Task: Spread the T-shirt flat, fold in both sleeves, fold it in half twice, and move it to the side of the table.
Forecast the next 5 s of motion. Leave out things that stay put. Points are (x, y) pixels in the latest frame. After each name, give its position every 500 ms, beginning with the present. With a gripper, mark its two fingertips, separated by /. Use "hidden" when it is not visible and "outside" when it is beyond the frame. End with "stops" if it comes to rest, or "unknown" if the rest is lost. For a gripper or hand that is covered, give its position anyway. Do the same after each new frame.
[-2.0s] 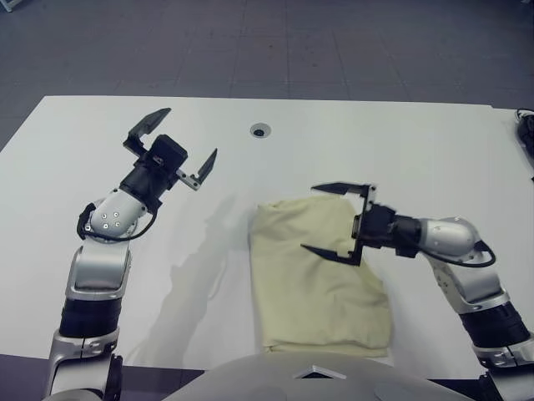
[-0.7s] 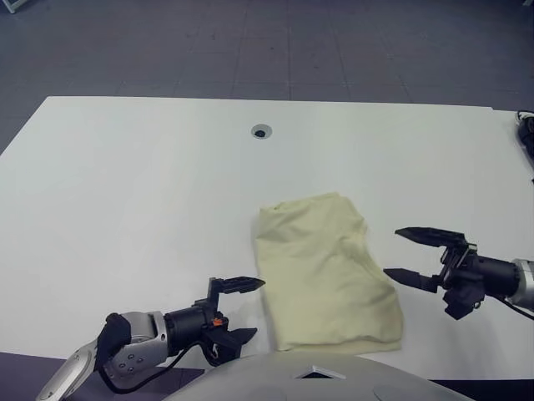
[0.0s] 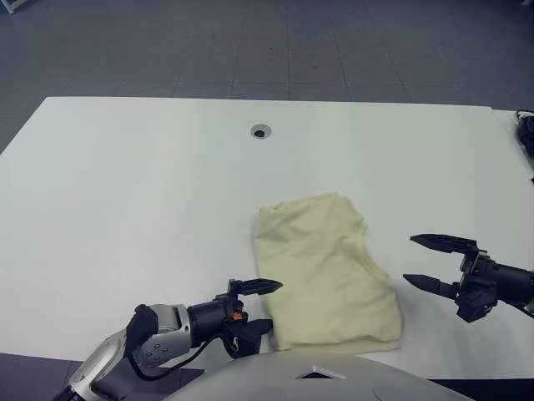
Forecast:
pale yellow T-shirt: (324, 277) (324, 277) (316, 281) (308, 284) (310, 280) (307, 272) stops
left gripper: (283, 285)/(277, 322) (283, 299)/(278, 314) (269, 310)/(265, 318) (263, 316)/(259, 322) (269, 293)/(265, 299) (261, 280)/(258, 287) (259, 296)/(254, 305) (262, 295)/(252, 317) (266, 294)/(250, 328) (270, 291)/(253, 327) (260, 307)/(251, 329)
right gripper: (410, 238)/(403, 276) (409, 228)/(400, 265) (403, 225)/(391, 261) (391, 228)/(379, 263) (380, 229)/(368, 264) (364, 214)/(351, 250) (330, 190)/(325, 229) (351, 206)/(342, 247) (372, 221)/(358, 265) (378, 268)/(379, 313) (373, 294)/(380, 340)

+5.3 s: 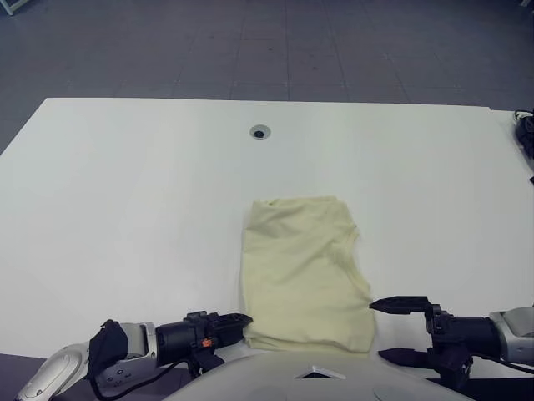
pale yellow T-shirt: (305, 276) (301, 279) (299, 284) (297, 290) (293, 284) (285, 260) (288, 248) (294, 246) (294, 246) (299, 239) (319, 214)
left gripper: (253, 319)/(249, 330) (249, 327)/(246, 333) (240, 322)/(238, 332) (231, 318)/(229, 330) (225, 292)/(225, 305) (224, 235)/(226, 244) (214, 198)/(222, 204) (194, 178)/(214, 184) (167, 167)/(206, 173) (146, 159)/(199, 166) (147, 163)/(198, 169)
right gripper: (369, 306)/(378, 353) (355, 316)/(361, 350) (363, 319)/(365, 345) (372, 322)/(370, 340) (369, 299)/(364, 312) (350, 238)/(343, 247) (354, 202)/(346, 210) (348, 186)/(341, 202) (304, 178)/(300, 208) (279, 165)/(274, 206) (318, 136)/(303, 176)

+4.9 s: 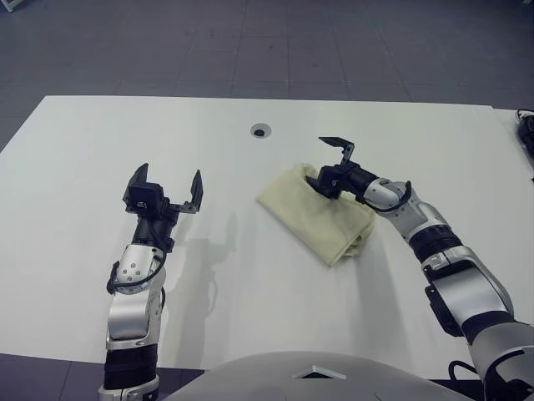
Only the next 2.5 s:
pale yellow T-shirt: (319, 214) (319, 214) (338, 205) (417, 229) (455, 241) (455, 241)
left gripper: (148, 163)/(199, 170) (146, 163)/(198, 169) (150, 165)/(201, 171) (148, 169)/(202, 173) (147, 157)/(204, 160) (164, 149)/(218, 153)
right gripper: (319, 138)/(305, 177) (315, 128)/(295, 170) (335, 142)/(315, 179) (445, 178)/(403, 198) (493, 137)/(427, 154) (446, 123)/(385, 130)

